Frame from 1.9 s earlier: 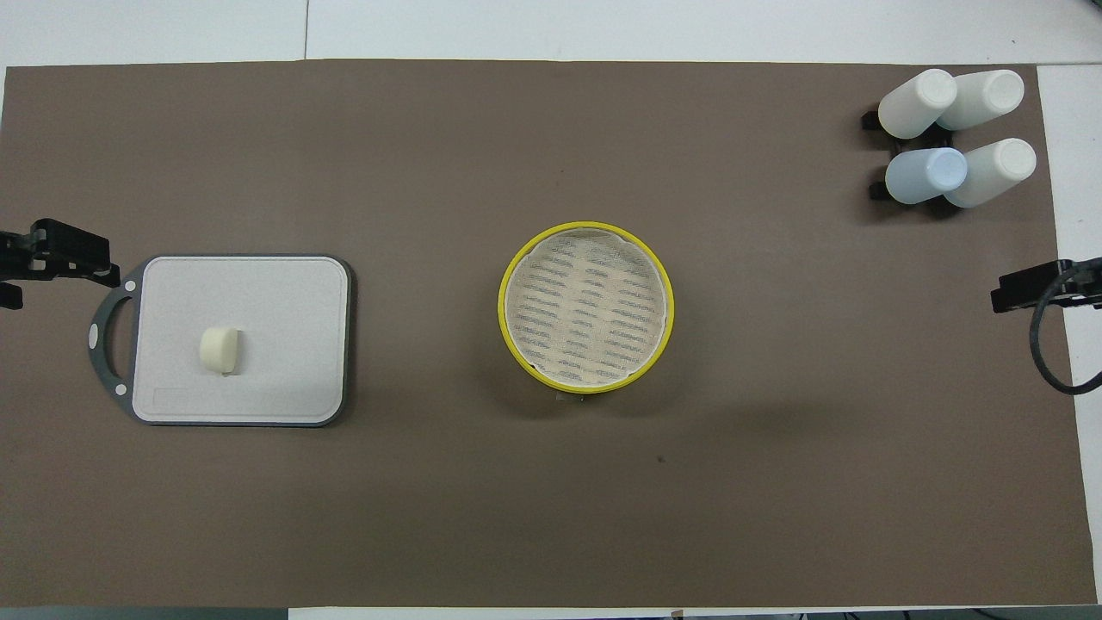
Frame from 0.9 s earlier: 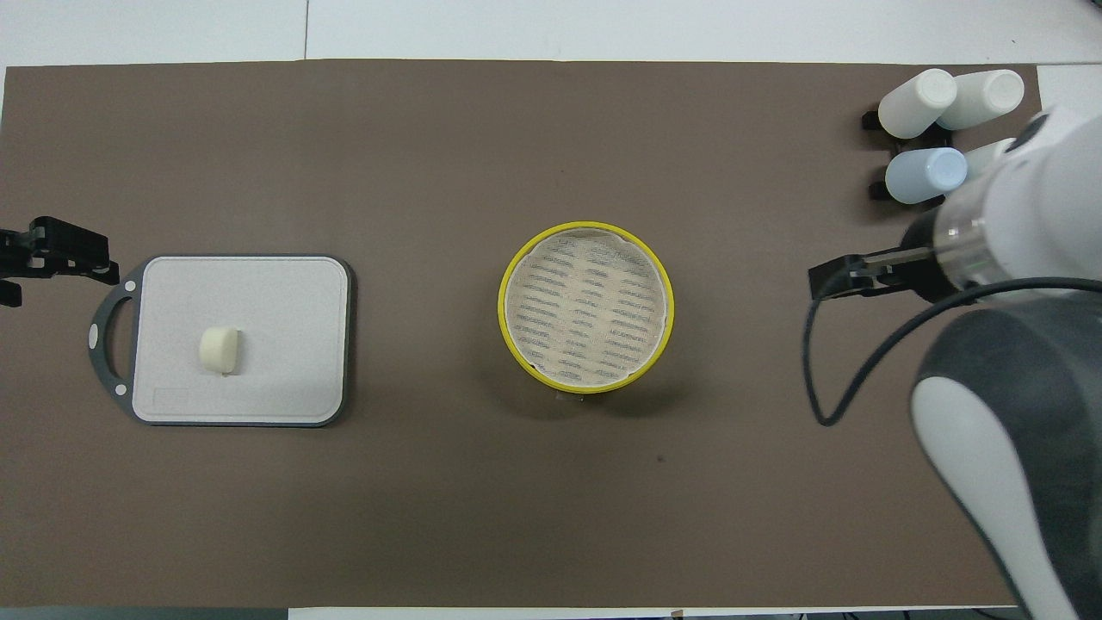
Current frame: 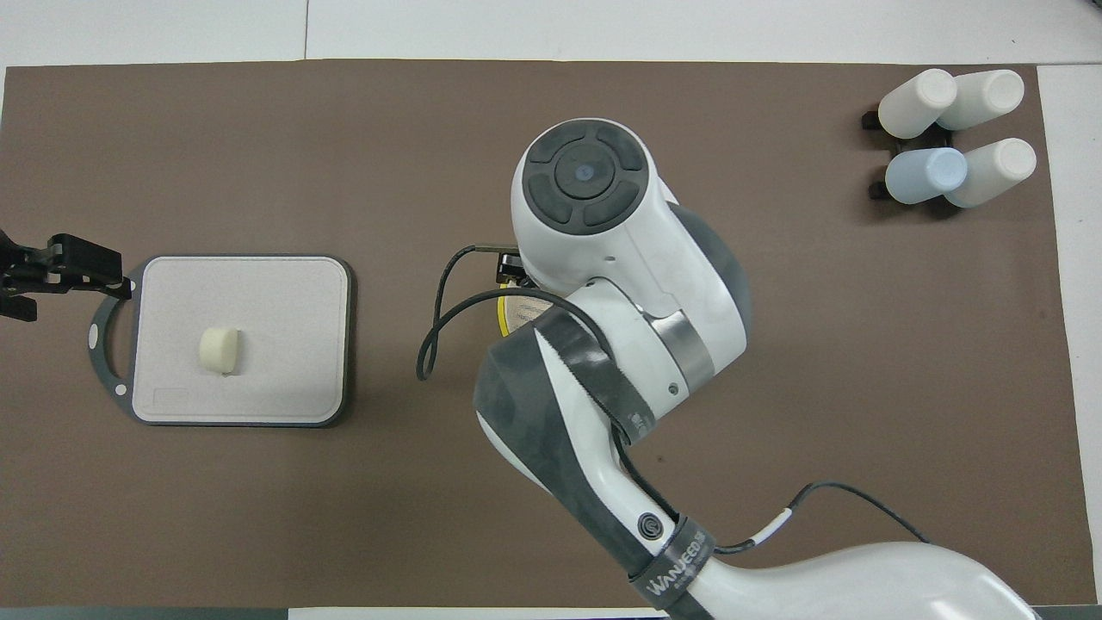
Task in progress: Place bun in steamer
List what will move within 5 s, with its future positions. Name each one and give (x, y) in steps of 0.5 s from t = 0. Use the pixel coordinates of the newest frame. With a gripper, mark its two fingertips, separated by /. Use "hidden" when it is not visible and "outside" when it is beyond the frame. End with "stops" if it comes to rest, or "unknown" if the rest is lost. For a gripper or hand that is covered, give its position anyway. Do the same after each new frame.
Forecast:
small white bun: (219, 350) (219, 350) (219, 350) (219, 350) (219, 350) (218, 350) (210, 356) (229, 326) (375, 296) (505, 275) (561, 291)
yellow-rimmed woven steamer lid: (585, 307) (585, 307) (585, 307) (585, 307) (595, 304) (652, 280) (839, 185) (878, 183) (880, 187) (888, 189) (905, 189)
robot's left gripper: (120, 289)/(31, 310) (130, 296)/(44, 317) (171, 305)/(93, 322) (219, 330)/(150, 344) (222, 334)/(163, 338) (233, 336)/(176, 340) (220, 344)/(201, 346) (239, 308)/(220, 312) (374, 270)/(355, 277) (511, 255)/(493, 264) (568, 276)/(551, 283)
robot's right gripper: (607, 290)/(531, 282) (551, 302)/(479, 296) (546, 298)/(477, 292) (538, 301)/(487, 297) (519, 304)/(500, 303) (555, 270)/(548, 269) (757, 177)/(750, 177) (800, 177)/(793, 178) (801, 182)/(794, 182) (810, 182)/(803, 182) (830, 181)/(823, 182)

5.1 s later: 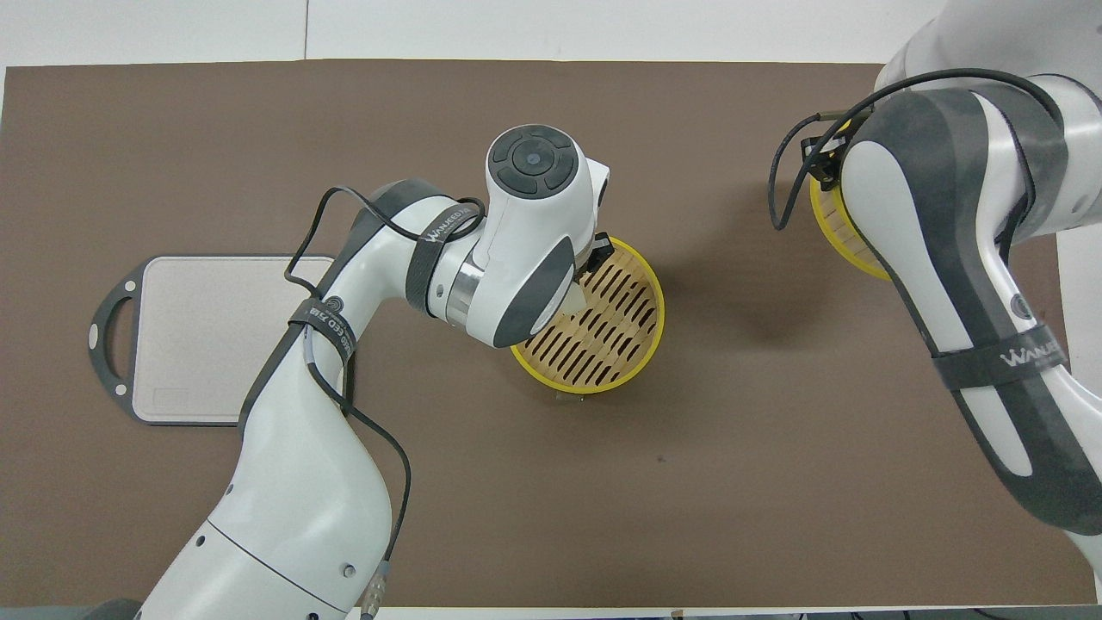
small white bun: (570, 294) (585, 312) (586, 314) (587, 316) (587, 317) hidden hidden hidden hidden hidden hidden
yellow-rimmed woven steamer lid: (907, 189) (907, 191) (893, 196) (879, 200) hidden (663, 285) (598, 305) (588, 305) stops
robot's left gripper: (572, 278)/(554, 285) (589, 294)/(570, 302) (608, 308)/(566, 323) (585, 283)/(526, 307) (461, 206)/(402, 246) (342, 209)/(272, 249) (256, 250)/(176, 286) (216, 260)/(131, 292) (213, 266)/(128, 297) (153, 268)/(70, 294) (136, 288)/(50, 310)
robot's right gripper: (831, 182)/(823, 182) (830, 185)/(823, 185) (824, 191)/(817, 192) (801, 195)/(794, 195) (708, 219)/(700, 219) (570, 270)/(563, 270) (512, 285)/(506, 284) stops

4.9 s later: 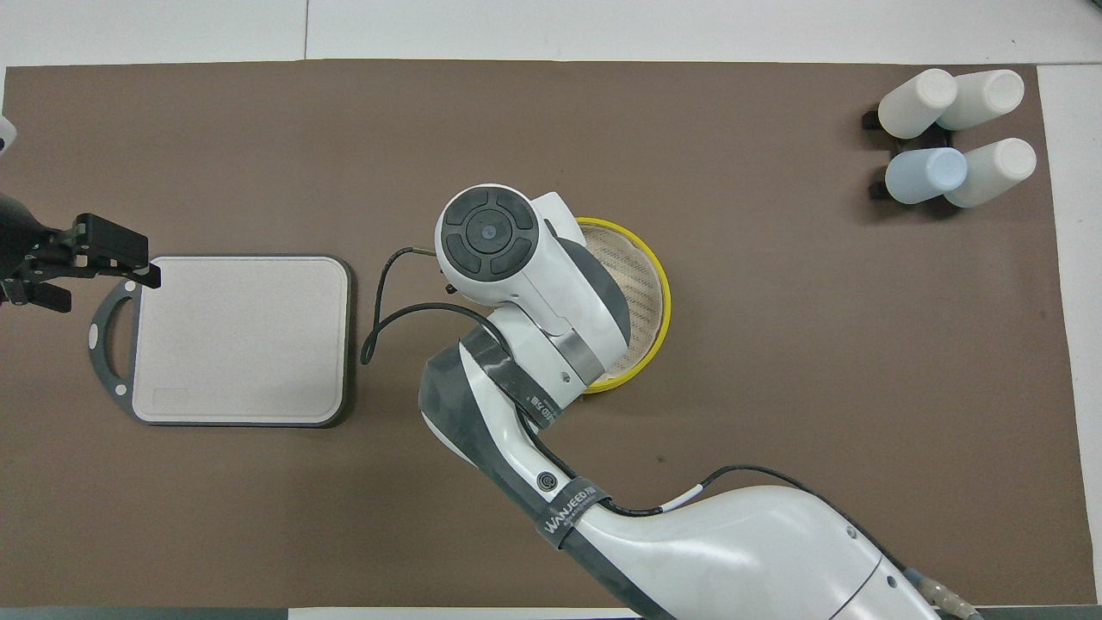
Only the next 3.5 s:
robot's left gripper: (148, 279)/(63, 302) (135, 314)/(48, 335) (138, 306)/(52, 328) (139, 302)/(53, 324) (141, 301)/(55, 322) (129, 299)/(38, 318) stops
robot's right gripper: (503, 282)/(497, 281) (506, 283)/(500, 281) (509, 287)/(500, 284) (564, 261)/(500, 243) (796, 194)/(712, 202) (962, 196)/(872, 207) (1029, 244)/(938, 248) (1042, 274)/(952, 275)

